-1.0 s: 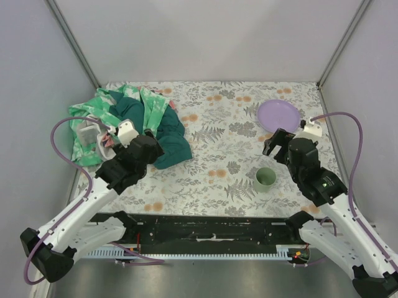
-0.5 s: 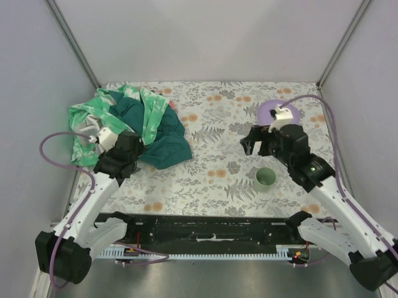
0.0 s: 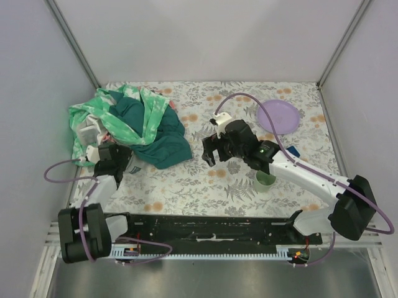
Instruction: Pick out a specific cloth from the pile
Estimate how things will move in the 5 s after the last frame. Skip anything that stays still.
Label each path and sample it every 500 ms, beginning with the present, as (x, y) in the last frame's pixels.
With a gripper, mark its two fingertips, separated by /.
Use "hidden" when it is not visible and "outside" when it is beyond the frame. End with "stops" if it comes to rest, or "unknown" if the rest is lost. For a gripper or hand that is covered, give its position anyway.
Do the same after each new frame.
red-orange cloth: hidden hidden (137, 124) (137, 124) (137, 124) (137, 124) (137, 124) (140, 125) (144, 126) (189, 117) (203, 133)
green and white patterned cloth: (113, 120) (112, 107) (111, 97) (111, 96) (111, 96) (111, 96) (111, 96) (111, 97) (111, 100) (111, 103) (111, 104)
dark teal cloth: (157, 132) (160, 111) (159, 91) (158, 88) (158, 89) (159, 89) (159, 89) (158, 90) (156, 92) (153, 94) (156, 98)
light grey cloth: (104, 143) (119, 121) (127, 96) (128, 92) (128, 93) (128, 93) (128, 93) (127, 95) (125, 97) (126, 102) (124, 108)
pink patterned cloth: (111, 139) (119, 118) (134, 111) (137, 111) (137, 112) (137, 112) (137, 112) (134, 114) (130, 119) (134, 119) (127, 118)
left gripper: (131, 153)/(127, 171) (132, 127)/(131, 138) (123, 92)/(122, 99) (121, 86)/(121, 92) (121, 86)/(121, 92) (121, 86)/(121, 92) (121, 86)/(120, 92) (120, 88)/(120, 94) (120, 92)/(119, 98) (120, 97)/(119, 102) (120, 105)/(129, 114)
right gripper: (210, 166)/(223, 161) (217, 171)/(231, 166) (207, 171)/(219, 166) (151, 151)/(161, 149) (132, 137)/(142, 140) (131, 132)/(137, 137) (135, 133)/(138, 136) (139, 120)/(141, 122) (146, 97)/(146, 100) (175, 57)/(173, 62) (190, 65)/(188, 70)

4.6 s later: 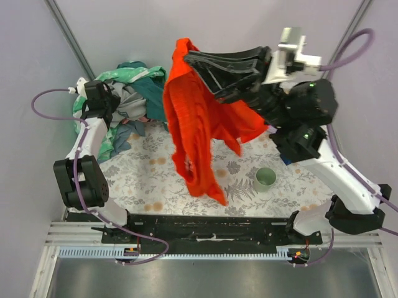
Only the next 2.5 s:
red-orange cloth: (205, 118) (203, 136) (201, 153) (204, 172) stops
dark teal cloth: (153, 94) (156, 98) (160, 103) stops
light grey cloth: (126, 102) (123, 109) (121, 116) stops
pink patterned cloth: (134, 119) (126, 117) (117, 116) stops
left gripper: (120, 97)/(119, 103) (119, 106)/(131, 116) (119, 115)/(142, 128) (127, 118)/(153, 133) (129, 118)/(154, 133) (130, 120)/(153, 135)
right gripper: (187, 52)/(184, 58) (191, 67)/(189, 72) (195, 83)/(193, 87) (209, 148)/(210, 151) (208, 166)/(223, 166) (239, 144)/(253, 149)

